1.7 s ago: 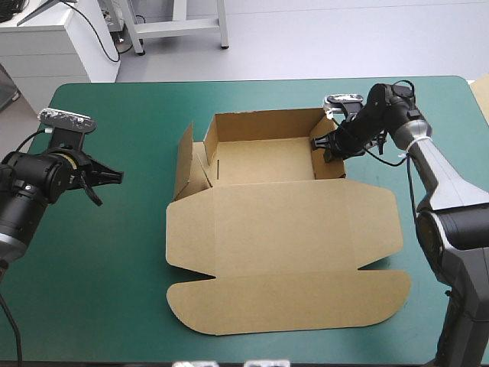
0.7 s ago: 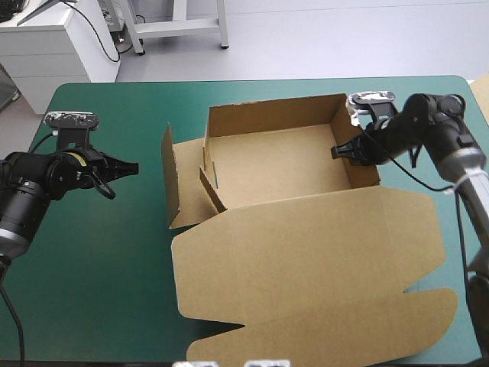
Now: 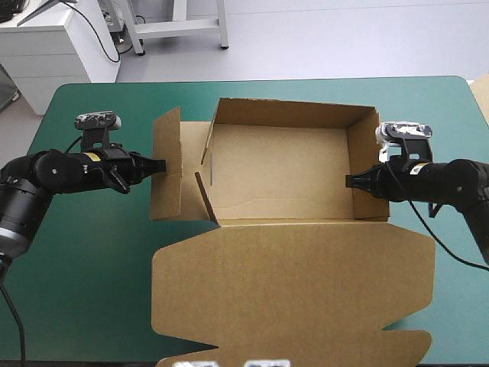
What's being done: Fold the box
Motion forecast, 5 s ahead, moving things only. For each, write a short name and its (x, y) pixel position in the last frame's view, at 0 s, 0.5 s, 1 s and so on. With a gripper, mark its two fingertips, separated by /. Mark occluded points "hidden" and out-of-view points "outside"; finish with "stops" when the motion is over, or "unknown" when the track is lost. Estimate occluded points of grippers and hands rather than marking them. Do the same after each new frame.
brown cardboard box: (290, 245) (286, 245) (283, 244) (280, 243) (281, 243) (279, 245) (279, 248) (278, 251) (271, 256) (274, 264) (270, 263)
left gripper: (165, 163)/(165, 169) (176, 163)/(176, 169) (187, 163)/(187, 169) (199, 163)/(199, 169) (206, 173)/(206, 179) (210, 170)/(210, 176) (213, 176)/(208, 182) (212, 181)/(202, 187) (206, 187)/(195, 192) (205, 199)/(195, 202) (204, 196)/(194, 198)
right gripper: (358, 183)/(368, 184) (350, 178)/(360, 179) (342, 173)/(352, 174) (334, 167)/(344, 168) (334, 168)/(344, 168) (332, 170)/(342, 171) (331, 176)/(341, 176) (329, 182)/(339, 181) (324, 188)/(334, 188) (326, 200)/(335, 199) (323, 196)/(331, 196)

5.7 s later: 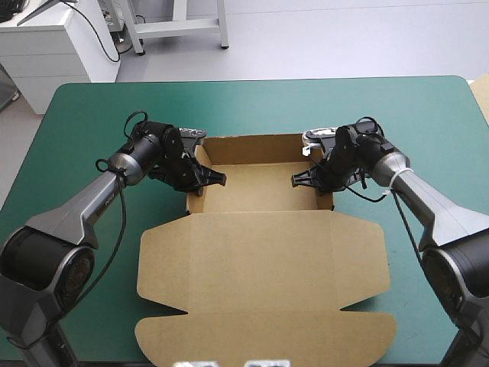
brown cardboard box: (264, 261) (269, 260) (273, 258) (274, 260) (274, 255) (273, 255) (273, 254) (272, 254) (280, 252) (342, 230) (422, 215)
left gripper: (203, 191)/(193, 192) (208, 187)/(198, 187) (213, 183)/(204, 183) (215, 182)/(206, 181) (223, 156)/(213, 156) (193, 164)/(186, 167) (163, 171)/(159, 177) (147, 251)/(143, 259) (139, 323)/(134, 332) (134, 334)/(129, 344) (134, 336)/(128, 346)
right gripper: (318, 192)/(325, 190) (319, 185)/(327, 183) (320, 177)/(329, 175) (321, 174)/(330, 172) (319, 156)/(328, 155) (318, 162)/(326, 160) (317, 168)/(325, 166) (319, 176)/(327, 174) (330, 179)/(338, 175) (404, 167)/(412, 167) outside

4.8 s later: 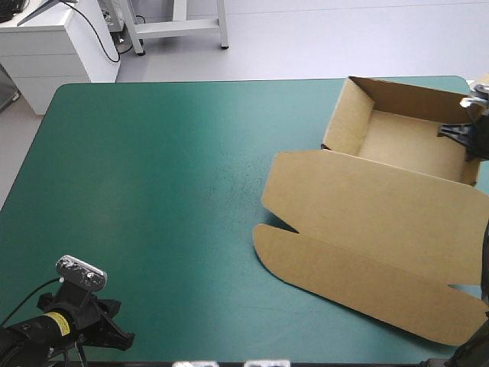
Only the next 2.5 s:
brown cardboard box: (393, 213) (434, 217) (437, 223) (437, 230) stops
left gripper: (134, 336)/(128, 346) (134, 335)/(129, 346) (134, 334)/(129, 345) (134, 335)/(129, 345) (132, 339)/(127, 350) (128, 348)/(122, 357)
right gripper: (468, 159)/(477, 161) outside outside outside outside (410, 222)/(410, 230)

